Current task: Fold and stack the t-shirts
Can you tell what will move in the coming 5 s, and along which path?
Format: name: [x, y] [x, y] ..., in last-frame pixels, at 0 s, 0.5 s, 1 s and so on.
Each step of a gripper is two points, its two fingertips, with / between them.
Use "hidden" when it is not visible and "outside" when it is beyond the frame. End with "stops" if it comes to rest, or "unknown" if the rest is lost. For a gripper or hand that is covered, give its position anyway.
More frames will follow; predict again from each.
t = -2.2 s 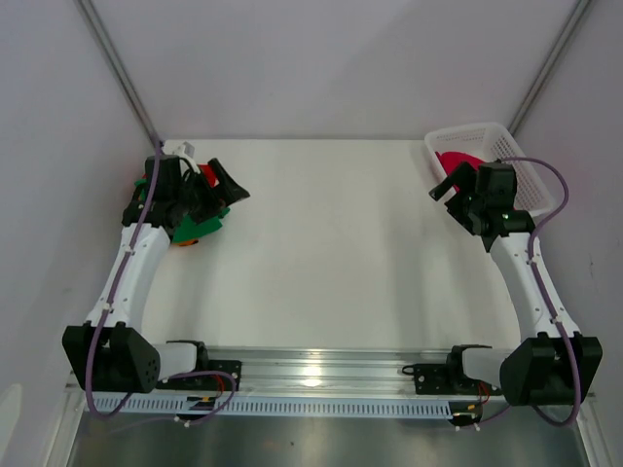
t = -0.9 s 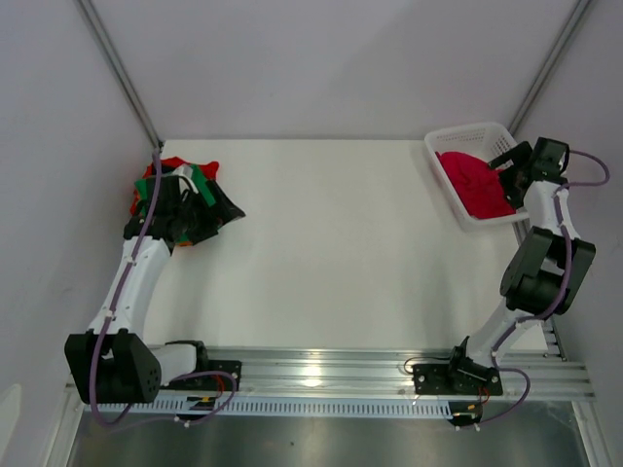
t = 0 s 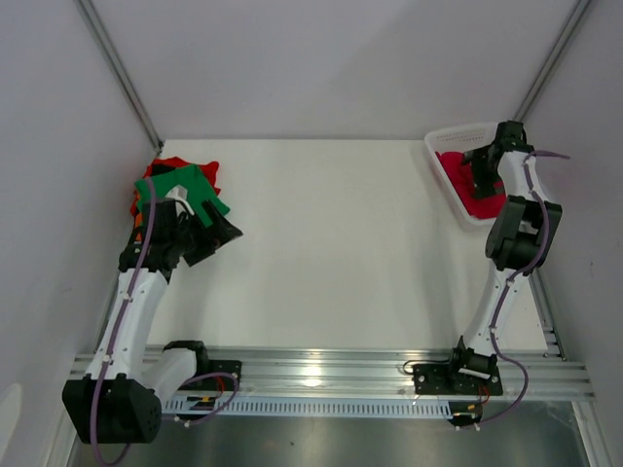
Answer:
crimson t-shirt: [474, 184] [474, 184] [474, 183] [471, 179] [463, 173] [457, 162] [447, 140] [415, 139] [360, 194] [339, 241] [348, 260]
robot's left gripper: [214, 250]/[239, 232] [207, 253]/[234, 237] [205, 260]/[232, 242] [201, 255]/[229, 238] [207, 265]/[234, 247] [214, 264]/[240, 248] [218, 271]/[243, 255] [225, 269]/[248, 254] stops
robot's right gripper: [463, 168]/[471, 195] [476, 184]/[482, 210] [483, 191]/[487, 213] [477, 196]/[477, 196] [455, 185]/[455, 185] [451, 142]/[451, 142] [456, 83]/[456, 83] [458, 30]/[458, 30] [398, 74]/[398, 74] [365, 203]/[365, 203] [375, 204]/[398, 217]

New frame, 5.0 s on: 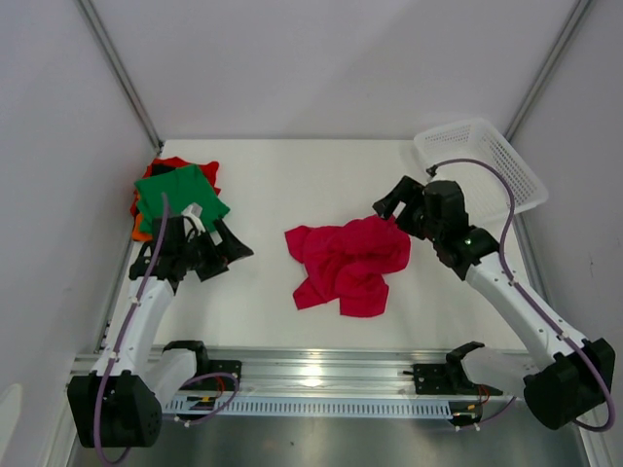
crimson t-shirt: [349, 262] [349, 262] [349, 262] [349, 262] [349, 261] [349, 261] [357, 265] [382, 277] stops
robot's left gripper: [228, 267]/[251, 252] [230, 266]/[252, 251] [230, 262]/[252, 247] [229, 258]/[251, 243] [225, 257]/[248, 242] [225, 257]/[248, 242] [254, 272]/[276, 257] [264, 272]/[286, 258] [269, 272]/[291, 260] [294, 282]/[317, 272] [297, 278]/[320, 269]
robot's right gripper: [375, 205]/[399, 217] [380, 226]/[405, 237] [364, 284]/[388, 296] [368, 293]/[393, 306] [367, 298]/[382, 305] [363, 288]/[363, 288] [395, 287]/[395, 287] [445, 287]/[445, 287] [443, 283]/[443, 283] stops

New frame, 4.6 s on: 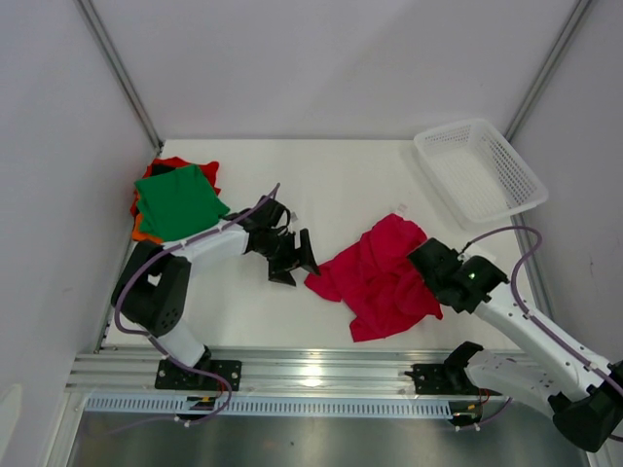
crimson t-shirt: [381, 277] [382, 277] [384, 278] [386, 278] [386, 278] [386, 278] [387, 278] [386, 278] [360, 246] [333, 218] [304, 196]
robot's left gripper: [297, 283]/[319, 274] [301, 273]/[324, 264] [307, 268]/[329, 259] [305, 273]/[328, 264] [304, 278]/[326, 268] [307, 283]/[329, 272] [319, 285]/[319, 285] [315, 278]/[315, 278] [295, 193]/[295, 193] [229, 132]/[229, 132] [198, 131]/[198, 131]
robot's right gripper: [438, 280]/[438, 280] [445, 281]/[445, 281] [452, 284]/[452, 284] [454, 286]/[454, 286] [453, 285]/[453, 285] [453, 284]/[453, 284] [452, 285]/[452, 285] [448, 280]/[448, 280] [442, 251]/[442, 251] [451, 211]/[451, 211] [455, 205]/[455, 205]

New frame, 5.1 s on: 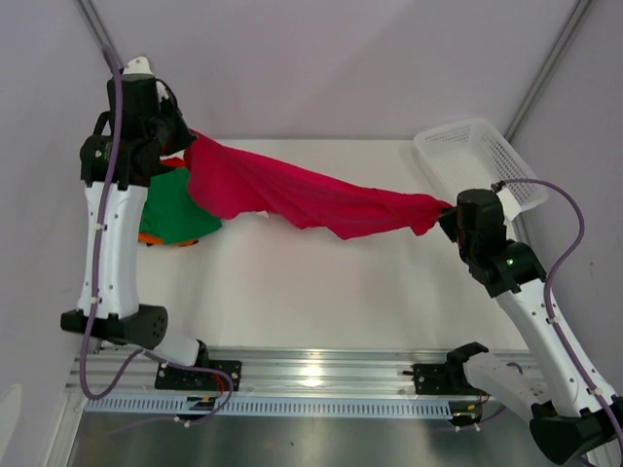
crimson t-shirt: [294, 194] [265, 225] [257, 237] [277, 239] [325, 255] [350, 271] [352, 272] [353, 273] stops
robot's left gripper: [188, 131]/[188, 131] [190, 144]/[190, 144] [191, 143]/[191, 143] [275, 131]/[275, 131] [366, 170]/[366, 170] [336, 163]/[368, 186] [292, 232]/[324, 240] [295, 286]/[323, 276] [291, 318]/[317, 300] [306, 321]/[335, 306] [323, 313]/[352, 301]
robot's right gripper: [448, 210]/[448, 210] [415, 258]/[429, 277] [391, 247]/[407, 263] [365, 255]/[383, 265] [360, 256]/[378, 266] [349, 257]/[368, 265] [351, 251]/[370, 259] [368, 234]/[388, 244] [373, 225]/[393, 237] [388, 224]/[408, 237] [397, 228]/[416, 241]

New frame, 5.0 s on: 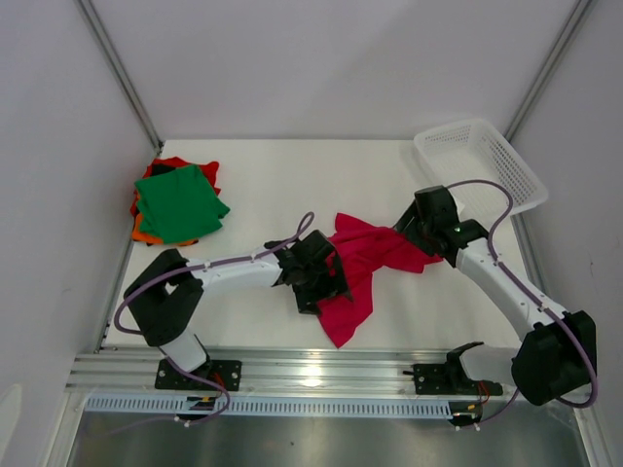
crimson t-shirt: [356, 270] [356, 270] [356, 270] [356, 270] [358, 270] [362, 271] [357, 266] [353, 262] [339, 255] [300, 251] [283, 254]
robot's left gripper: [323, 313]/[352, 301] [322, 301]/[353, 298] [315, 304]/[345, 309] [315, 307]/[343, 313] [319, 313]/[345, 319] [332, 322]/[338, 323] [334, 323]/[334, 323] [333, 291]/[333, 291] [269, 231]/[269, 231] [179, 201]/[179, 201] [191, 221]/[191, 221]
robot's right gripper: [398, 227]/[417, 241] [398, 235]/[416, 249] [406, 233]/[423, 248] [409, 233]/[426, 248] [412, 233]/[429, 249] [413, 236]/[430, 252] [413, 238]/[429, 253] [411, 240]/[426, 254] [407, 241]/[422, 255] [397, 244]/[412, 257] [390, 243]/[405, 256]

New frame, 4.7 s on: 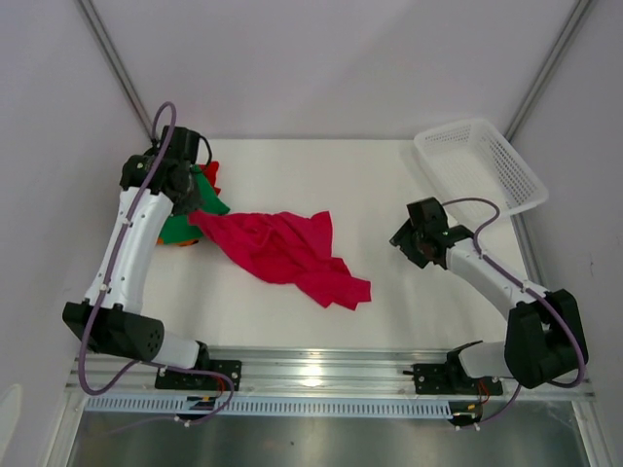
crimson t-shirt: [282, 253] [283, 254] [284, 255] [284, 255] [284, 255] [283, 255] [282, 251] [282, 225] [275, 197] [260, 165] [270, 183]
robot's left gripper: [186, 211]/[186, 211] [195, 219]/[195, 219] [196, 222]/[196, 222] [198, 228]/[198, 228] [195, 229]/[195, 229] [194, 229]/[194, 229] [194, 221]/[194, 221] [181, 176]/[181, 176] [158, 147]/[158, 147] [105, 91]/[105, 91] [67, 93]/[67, 93]
robot's right gripper: [394, 243]/[409, 256] [368, 239]/[383, 249] [355, 275]/[369, 285] [366, 295]/[380, 309] [360, 290]/[368, 307] [355, 290]/[355, 292] [353, 272]/[353, 272] [386, 203]/[386, 203] [406, 189]/[406, 189] [435, 100]/[435, 100] [481, 67]/[481, 67]

